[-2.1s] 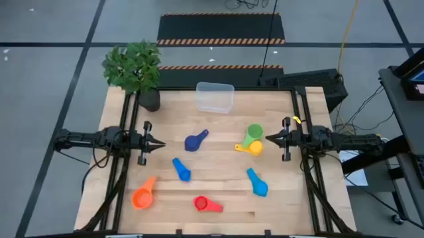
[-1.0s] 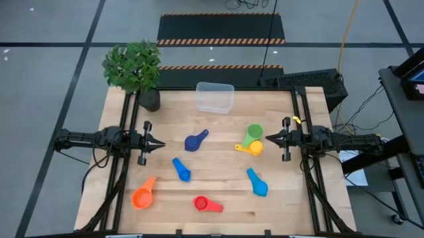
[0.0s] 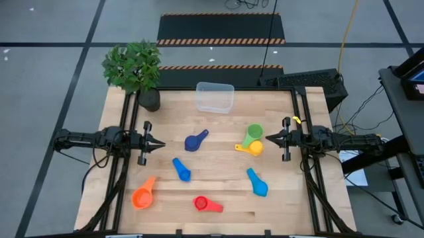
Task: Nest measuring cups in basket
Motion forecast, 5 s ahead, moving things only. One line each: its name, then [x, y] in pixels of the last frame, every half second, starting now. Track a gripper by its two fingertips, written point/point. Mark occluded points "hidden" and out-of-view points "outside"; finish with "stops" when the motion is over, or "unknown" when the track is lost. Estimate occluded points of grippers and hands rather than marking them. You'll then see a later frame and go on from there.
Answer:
robot's right gripper: [265, 139]/[265, 139] [265, 139]/[265, 139] [265, 139]/[265, 139] [265, 139]/[265, 139] [265, 139]/[265, 139] [265, 139]/[265, 139] [265, 139]/[265, 139] [265, 139]/[265, 139] [268, 144]/[268, 144] [276, 137]/[276, 137] [260, 137]/[260, 137]

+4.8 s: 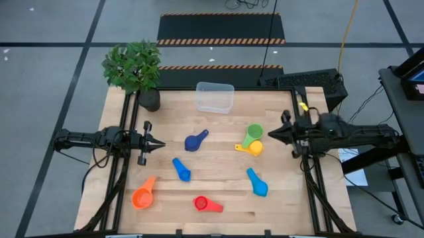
robot's left gripper: [165, 144]/[165, 146] [165, 141]/[165, 143] [164, 139]/[164, 141] [160, 135]/[160, 137] [161, 132]/[161, 134] [182, 138]/[182, 140] [182, 149]/[183, 150] [168, 156]/[169, 157] [165, 161]/[166, 162] [162, 158]/[166, 162] [160, 154]/[167, 160]
robot's right gripper: [267, 135]/[267, 135] [254, 138]/[254, 138] [248, 140]/[248, 140] [245, 142]/[245, 142] [245, 141]/[245, 141] [246, 142]/[246, 142] [247, 144]/[247, 144] [246, 142]/[246, 142] stops

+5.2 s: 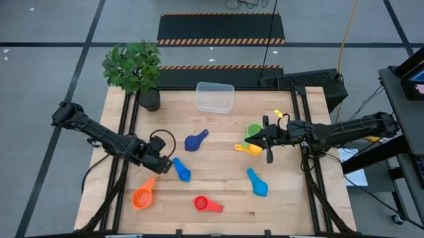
orange measuring cup: [144, 194] [144, 194] [144, 194] [144, 194] [144, 194] [144, 194] [144, 194] [143, 194] [142, 195] [144, 196] [152, 196]
robot's left gripper: [158, 153]/[167, 160] [156, 153]/[168, 160] [154, 157]/[166, 163] [150, 166]/[161, 173] [142, 178]/[155, 183] [144, 180]/[156, 186] [143, 180]/[155, 187] [146, 178]/[154, 185] [151, 182]/[155, 186] [152, 183]/[156, 188] [163, 182]/[166, 187]
robot's right gripper: [245, 140]/[245, 140] [245, 140]/[245, 140] [245, 140]/[245, 140] [245, 141]/[245, 141] [244, 136]/[244, 136] [244, 130]/[244, 130] [244, 130]/[244, 130] [244, 131]/[244, 131] [244, 131]/[244, 131] [244, 132]/[244, 132] [246, 141]/[246, 141]

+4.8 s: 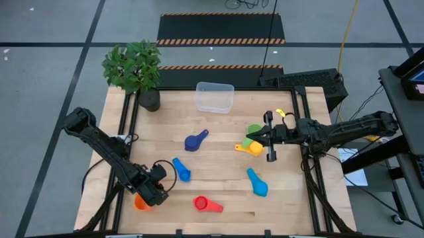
orange measuring cup: [147, 197] [160, 195] [172, 193] [180, 192] [183, 191] [183, 190] [184, 189] [184, 188] [187, 180] [196, 158] [206, 160]
robot's left gripper: [158, 184]/[161, 189] [170, 178]/[173, 184] [185, 181]/[185, 188] [193, 184]/[192, 191] [193, 182]/[193, 190] [195, 181]/[195, 189] [195, 181]/[195, 188] [196, 173]/[197, 184] [195, 163]/[196, 181] [193, 153]/[196, 172] [189, 142]/[194, 161]
robot's right gripper: [246, 136]/[246, 136] [234, 156]/[234, 156] [213, 177]/[212, 174] [202, 188]/[201, 183] [197, 186]/[195, 182] [195, 184]/[193, 181] [194, 184]/[194, 183] [193, 182]/[193, 182] [196, 177]/[196, 177] [206, 159]/[206, 159] [216, 160]/[216, 160]

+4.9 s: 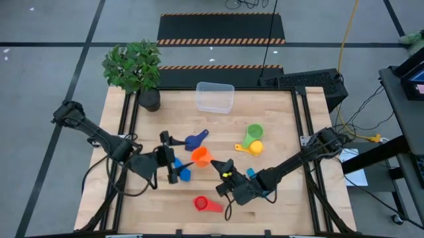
orange measuring cup: [203, 157] [218, 170] [223, 175] [216, 169] [211, 165] [210, 160] [208, 157] stops
robot's right gripper: [212, 160]/[212, 160] [234, 159]/[234, 159] [240, 164]/[240, 164] [229, 161]/[229, 161] [220, 163]/[220, 163] [222, 159]/[222, 159] [222, 161]/[221, 159] [222, 159]/[221, 157] [224, 157]/[223, 154] [224, 156]/[223, 153] [227, 154]/[226, 148]

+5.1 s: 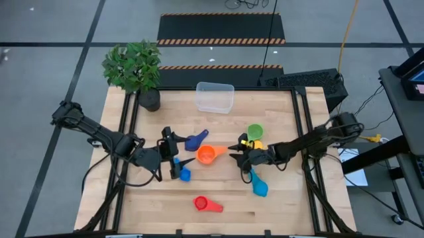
navy blue measuring cup: [195, 141] [195, 141] [195, 141] [195, 141] [195, 141] [195, 141] [195, 141] [195, 140] [190, 134] [187, 131] [187, 130]
robot's left gripper: [191, 139]/[196, 158] [198, 136]/[203, 152] [190, 134]/[196, 147] [190, 133]/[196, 147] [188, 134]/[193, 147] [186, 135]/[191, 148] [189, 132]/[194, 145] [187, 131]/[192, 144] [179, 125]/[185, 138] [174, 124]/[181, 136] [180, 124]/[187, 137]
robot's right gripper: [229, 153]/[228, 147] [236, 148]/[236, 141] [238, 146]/[239, 139] [239, 146]/[239, 139] [239, 146]/[239, 139] [239, 146]/[239, 139] [239, 146]/[239, 139] [239, 146]/[239, 139] [239, 146]/[239, 140] [245, 147]/[245, 141] [249, 150]/[248, 140]

